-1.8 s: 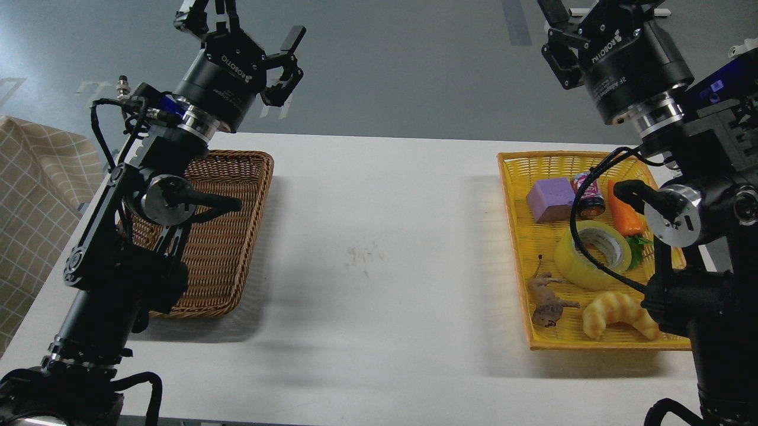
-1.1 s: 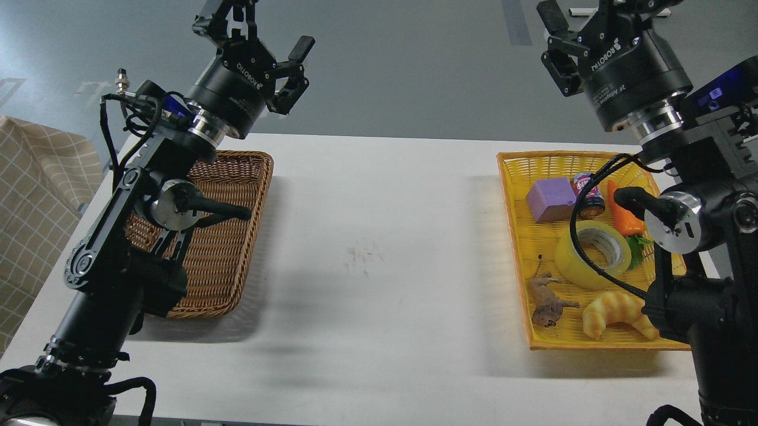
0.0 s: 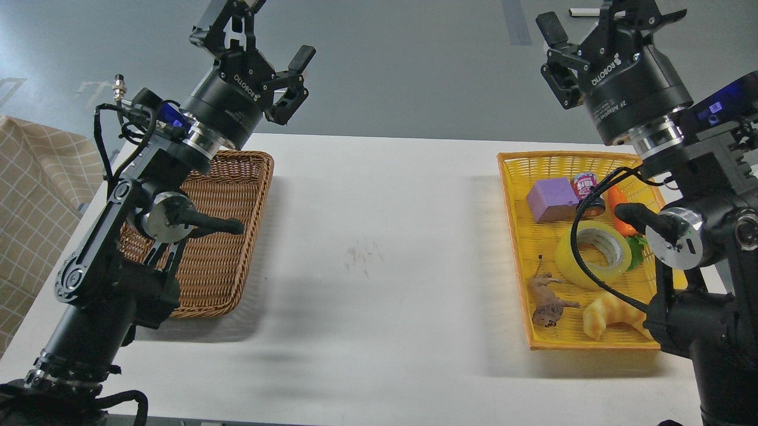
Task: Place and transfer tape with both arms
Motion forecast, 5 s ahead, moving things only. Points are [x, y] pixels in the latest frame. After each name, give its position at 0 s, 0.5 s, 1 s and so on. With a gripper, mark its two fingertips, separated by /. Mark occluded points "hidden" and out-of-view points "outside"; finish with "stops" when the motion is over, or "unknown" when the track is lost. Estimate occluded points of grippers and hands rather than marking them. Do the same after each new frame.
robot's left gripper: outside/[307, 44] outside/[306, 37] outside/[304, 31] outside/[293, 35] outside/[282, 35] outside/[279, 35] outside/[273, 41] outside/[277, 45] outside/[273, 48] stops
robot's right gripper: outside/[546, 10] outside/[546, 6] outside/[546, 3] [579, 5]/[585, 51] [650, 86]/[696, 99] [658, 138]/[706, 147] [619, 197]/[665, 203] [598, 221]/[644, 224] [606, 245]/[653, 241] [605, 253]/[651, 248] [602, 253]/[635, 250]

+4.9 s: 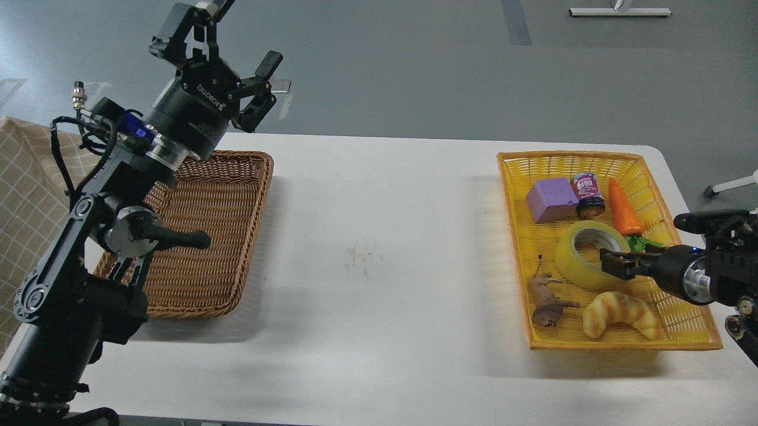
yellow tape roll: [592, 254] [592, 254] [593, 255] [593, 252] [583, 210] [515, 154] [403, 173] [382, 228] [384, 250] stops
robot's left gripper: outside/[273, 50] outside/[268, 49] outside/[268, 49] outside/[266, 49] outside/[266, 49] outside/[270, 50] outside/[264, 47] outside/[256, 44] outside/[245, 38] outside/[238, 42] outside/[217, 20]
robot's right gripper: [601, 253]/[639, 250] [600, 248]/[622, 247] [602, 249]/[619, 247] [608, 242]/[620, 241] [610, 214]/[620, 213] [552, 117]/[563, 116] [417, 164]/[426, 162] [393, 222]/[403, 219] [388, 240]/[414, 230] [385, 177]/[426, 168] [476, 22]/[488, 60]

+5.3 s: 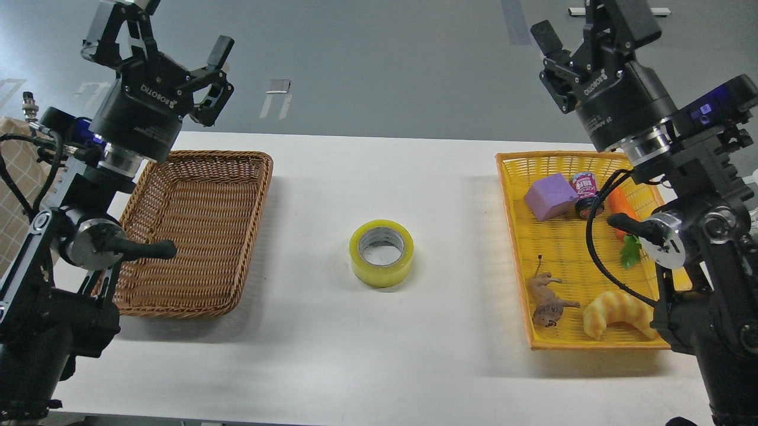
yellow tape roll: [383, 253] [383, 253] [383, 253] [383, 253] [383, 253] [383, 253] [383, 253] [384, 252] [384, 248] [380, 174] [281, 106]
robot's left gripper: outside/[220, 32] [282, 25]/[276, 57] [383, 167]/[344, 161] [388, 212]/[351, 206] [393, 226]/[356, 214] [386, 228]/[362, 220] [380, 230]/[360, 223] [375, 231]/[368, 228] [374, 230]/[367, 228] [366, 145]/[359, 142] [259, 94]/[251, 89]
robot's right gripper: outside/[546, 13] outside outside outside outside outside outside outside outside outside/[581, 8] outside/[584, 7]

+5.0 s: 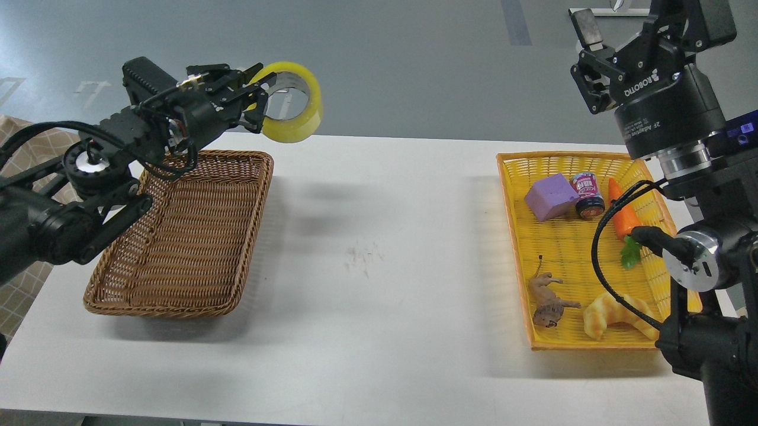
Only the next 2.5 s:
yellow tape roll: [285, 102] [233, 160] [209, 194] [192, 220] stops
robot's left gripper: [262, 90]/[254, 84] [201, 156]/[192, 149] [191, 205]/[154, 182] [194, 201]/[154, 184] outside/[200, 14] outside
robot's right gripper: outside/[584, 7] outside/[597, 9] outside/[597, 10] outside/[604, 14] outside/[600, 8] outside

